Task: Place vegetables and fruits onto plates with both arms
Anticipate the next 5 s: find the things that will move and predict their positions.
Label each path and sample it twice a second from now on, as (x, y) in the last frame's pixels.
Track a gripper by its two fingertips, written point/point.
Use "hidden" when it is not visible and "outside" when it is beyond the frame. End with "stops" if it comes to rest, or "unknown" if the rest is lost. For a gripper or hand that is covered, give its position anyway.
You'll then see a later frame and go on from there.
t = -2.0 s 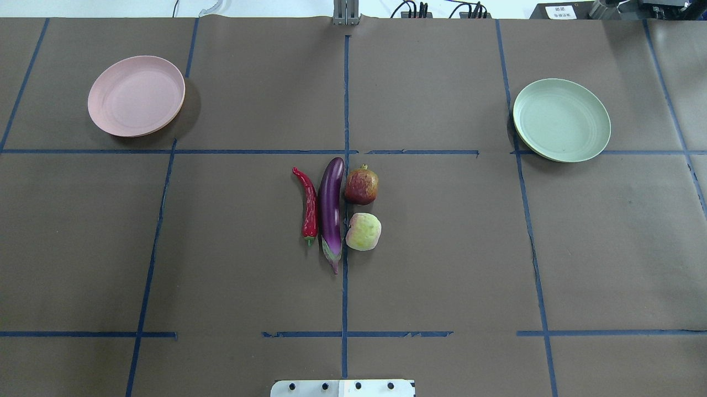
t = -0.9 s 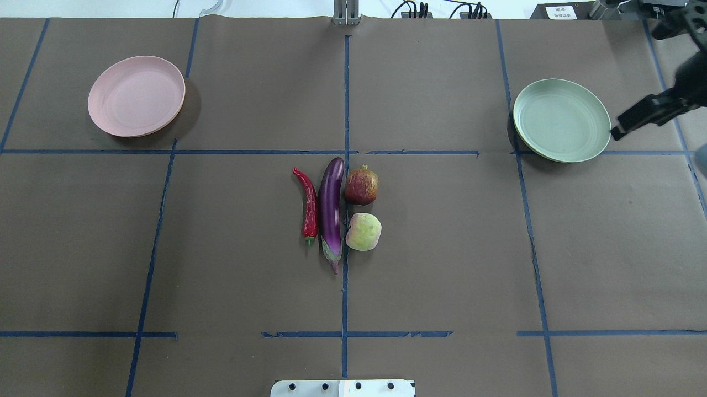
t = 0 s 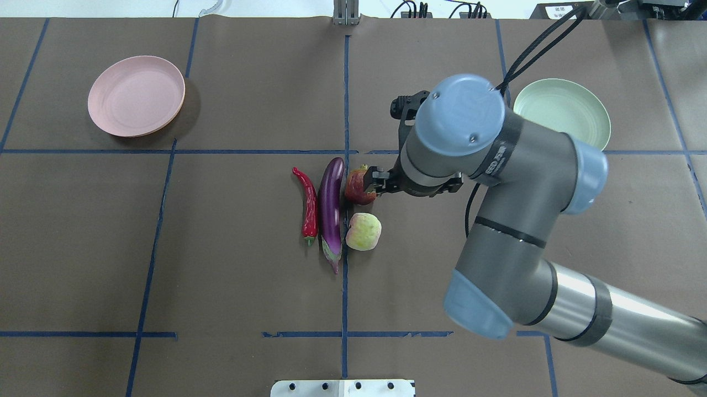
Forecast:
pale green-pink peach: (363, 232) (363, 232) (363, 232) (367, 224) (404, 191) (481, 144) (531, 138) (575, 132) stops
robot's right gripper: (380, 192)/(428, 192) (345, 210)/(388, 213) (341, 223)/(383, 225) (345, 227)/(375, 228) (383, 187)/(416, 186) (485, 121)/(516, 114) (552, 119)/(577, 111) (559, 128)/(588, 118) (520, 107)/(555, 100) (410, 134)/(449, 133) (338, 171)/(380, 174)

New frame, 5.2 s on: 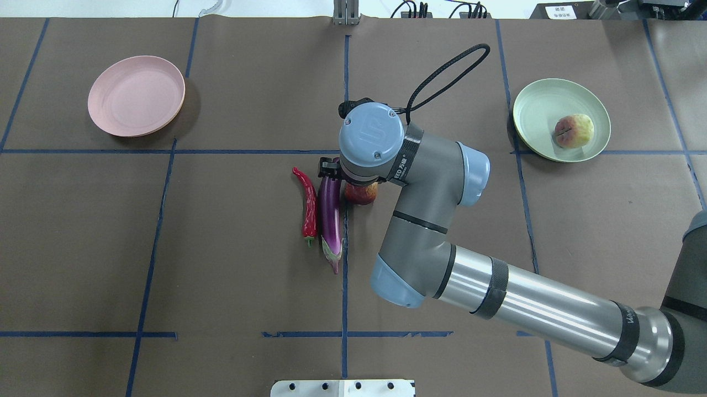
red pomegranate: (361, 185) (365, 181) (400, 152) (435, 123) (470, 119) (504, 119) (539, 120) stops
robot's left gripper: outside outside outside outside outside outside outside outside outside (98, 141)/(140, 144) (241, 191)/(284, 189)
robot's right gripper: (336, 176)/(378, 178) (342, 182)/(381, 182) (343, 175)/(374, 175) (404, 125)/(435, 122) (517, 102)/(544, 94) (531, 110)/(565, 99) (553, 87)/(589, 79) (649, 85)/(686, 82) outside outside outside

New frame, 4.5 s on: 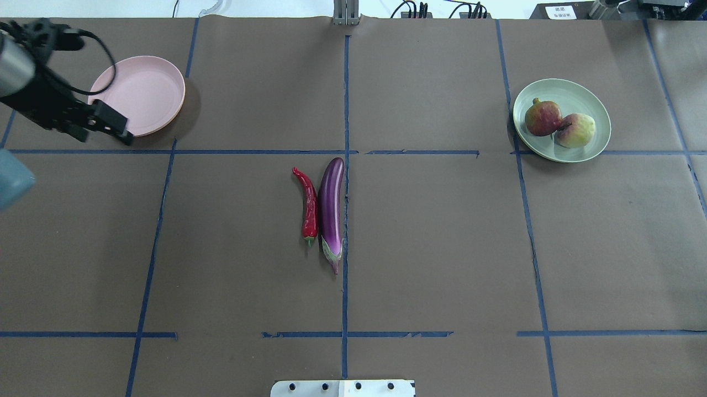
purple eggplant: (331, 213) (331, 213) (331, 213) (331, 213) (331, 213) (296, 176) (244, 122) (195, 97) (146, 87) stops
robot's left gripper: (84, 137)/(126, 140) (232, 188)/(275, 186) (294, 208)/(336, 204) (307, 222)/(349, 218) (316, 244)/(352, 240) (326, 235)/(341, 233) (272, 167)/(288, 163) (161, 111)/(174, 109) (136, 112)/(159, 111) (140, 104)/(181, 100) (230, 157)/(272, 151)

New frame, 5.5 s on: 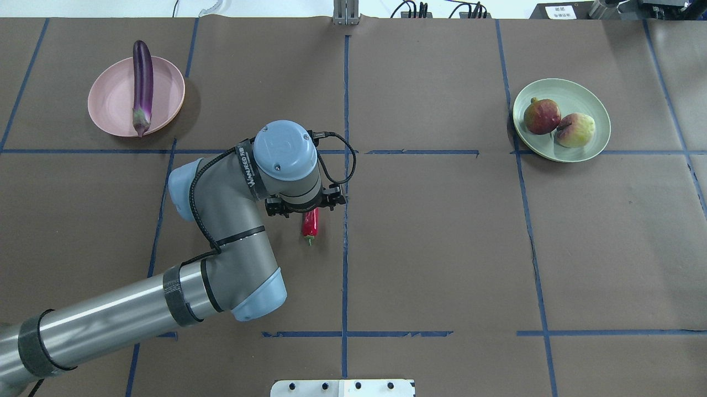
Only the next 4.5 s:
red chili pepper: (308, 205) (310, 204) (290, 167) (197, 105) (162, 88) stops
robot's left gripper: (290, 213)/(330, 207) (307, 224)/(323, 221) (290, 189)/(301, 187) (190, 113)/(202, 112) (141, 98)/(155, 98) (91, 82)/(131, 87) outside outside outside outside

